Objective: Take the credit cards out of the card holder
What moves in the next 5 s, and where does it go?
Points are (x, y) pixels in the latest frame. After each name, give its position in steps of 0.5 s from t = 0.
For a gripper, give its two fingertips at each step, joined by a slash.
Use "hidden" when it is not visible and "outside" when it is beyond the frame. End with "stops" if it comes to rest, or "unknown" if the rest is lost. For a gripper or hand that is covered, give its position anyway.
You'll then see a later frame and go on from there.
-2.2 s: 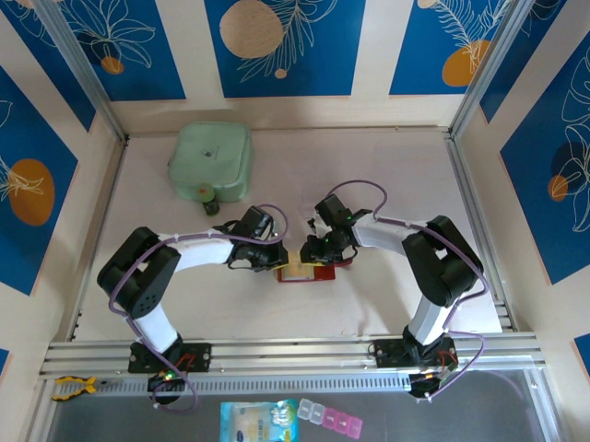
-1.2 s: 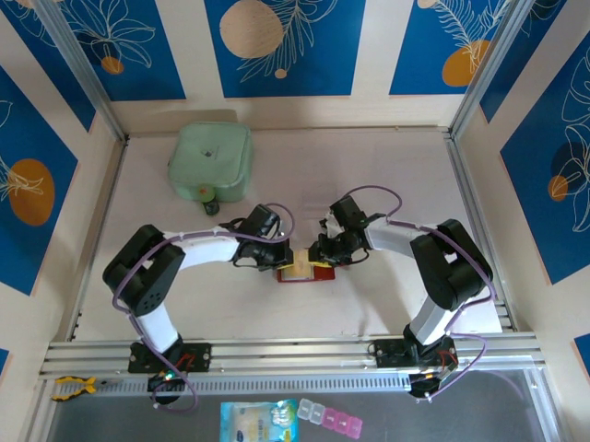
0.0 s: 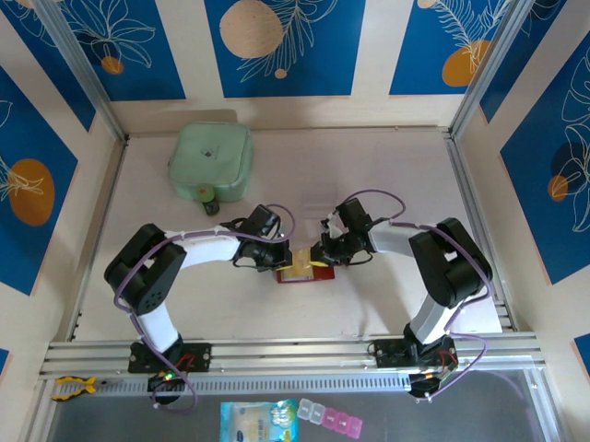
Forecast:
gold credit card: (301, 262) (313, 260) (316, 239) (318, 219) (321, 198) (320, 199) (318, 205) (317, 212) stops
robot's left gripper: (291, 264)/(291, 264) (290, 264)/(292, 264) (287, 255)/(292, 254) (276, 253)/(280, 251) (269, 250)/(273, 249) (257, 253)/(262, 251) (254, 252)/(259, 250) (255, 252)/(259, 250) (255, 251)/(260, 249) (263, 249)/(267, 248) (268, 251)/(272, 249)
robot's right gripper: (315, 253)/(316, 254) (327, 250)/(327, 250) (332, 236)/(333, 235) (332, 210)/(332, 210) (334, 188)/(334, 188) (332, 188)/(332, 188) (329, 201)/(329, 201) (326, 209)/(326, 206) (324, 196)/(326, 191) (329, 209)/(329, 209) (335, 212)/(335, 212)

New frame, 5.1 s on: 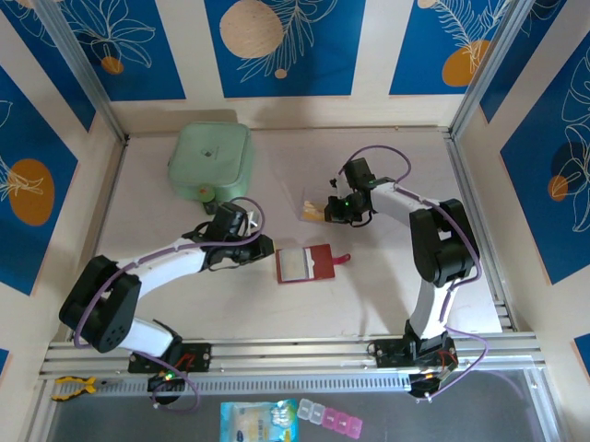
robot's left gripper: (269, 251)/(274, 249) (272, 255)/(276, 253) (279, 261)/(282, 260) (281, 264)/(282, 264) (278, 267)/(279, 267) (277, 267)/(278, 267) (276, 267)/(277, 267) (277, 266)/(278, 266) (275, 265)/(278, 264) (281, 257)/(289, 254) (290, 261)/(298, 257)
robot's right gripper: (336, 212)/(336, 212) (342, 209)/(342, 209) (339, 208)/(339, 208) (312, 240)/(316, 241) (297, 253)/(304, 255) (297, 256)/(305, 258) (300, 255)/(307, 256) (307, 255)/(313, 257) (310, 258)/(314, 259) stops

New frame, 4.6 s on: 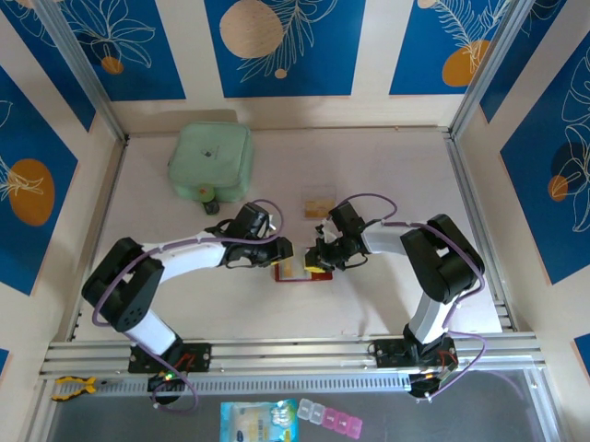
robot's left gripper: (283, 257)/(292, 254) (292, 261)/(299, 257) (309, 254)/(317, 250) (316, 258)/(327, 254) (296, 251)/(304, 248) (280, 260)/(286, 258) (279, 263)/(283, 261) (279, 263)/(282, 262) (279, 263)/(282, 262) (279, 262)/(282, 261) (286, 260)/(287, 260)
robot's right gripper: (310, 260)/(313, 261) (309, 260)/(312, 261) (329, 245)/(335, 248) (341, 245)/(348, 248) (327, 250)/(332, 252) (310, 250)/(315, 251) (305, 252)/(310, 253) (305, 253)/(309, 254) (309, 251)/(313, 252) stops

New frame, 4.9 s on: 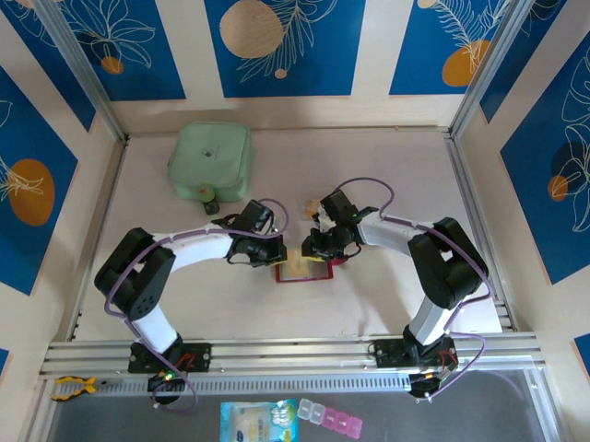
gold credit card: (297, 262) (297, 263) (298, 263) (299, 263) (304, 258) (317, 248) (325, 224) (326, 204) (318, 197) (323, 208) (323, 213)
robot's right gripper: (310, 247)/(315, 248) (310, 249)/(315, 250) (308, 253)/(312, 254) (309, 253)/(310, 253) (317, 251)/(317, 251) (331, 240)/(331, 240) (338, 210)/(338, 210) (337, 192)/(337, 192) (329, 184)/(329, 184) (335, 201)/(335, 201) (334, 203)/(335, 199)

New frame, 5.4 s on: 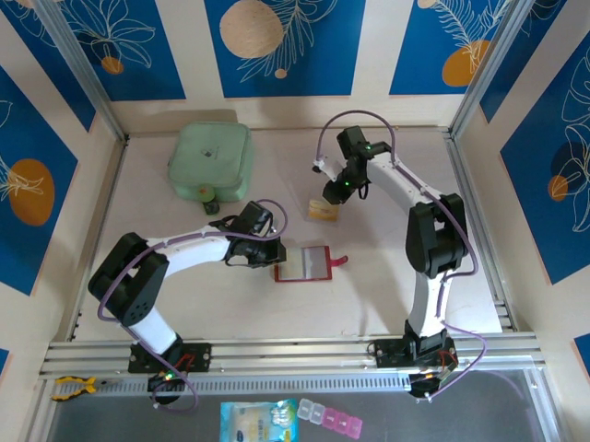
robot's left gripper: (281, 259)/(284, 258) (281, 258)/(284, 257) (281, 258)/(283, 258) (280, 260)/(282, 260) (279, 261)/(282, 260) (277, 260)/(279, 260) (275, 265)/(276, 265) (275, 266)/(276, 266) (274, 266)/(275, 266) (273, 267)/(275, 267) (276, 257)/(282, 256)
robot's right gripper: (337, 192)/(341, 188) (351, 196)/(360, 193) (348, 193)/(356, 192) (349, 191)/(351, 190) (346, 189)/(352, 188) (324, 205)/(330, 205) (305, 243)/(313, 244) (293, 250)/(302, 252) (295, 253)/(304, 255) (302, 253)/(310, 255) (304, 255)/(310, 256)

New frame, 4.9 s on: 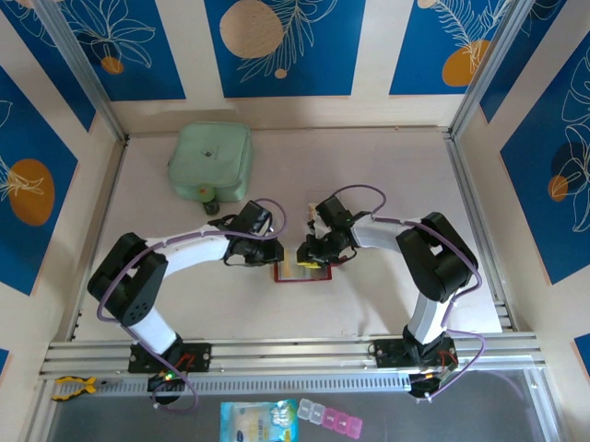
robot's left gripper: (276, 258)/(280, 257) (283, 254)/(292, 251) (286, 260)/(294, 256) (292, 259)/(298, 256) (296, 260)/(302, 257) (310, 256)/(317, 254) (314, 262)/(321, 259) (312, 254)/(323, 250) (287, 254)/(293, 252) (281, 260)/(283, 259) (281, 262)/(282, 262)
robot's right gripper: (304, 255)/(310, 256) (305, 256)/(310, 257) (306, 256)/(310, 258) (305, 254)/(311, 257) (315, 239)/(321, 242) (326, 236)/(332, 239) (333, 238)/(339, 242) (331, 239)/(338, 243) (316, 247)/(322, 250) (304, 251)/(310, 253) (302, 252)/(307, 254)

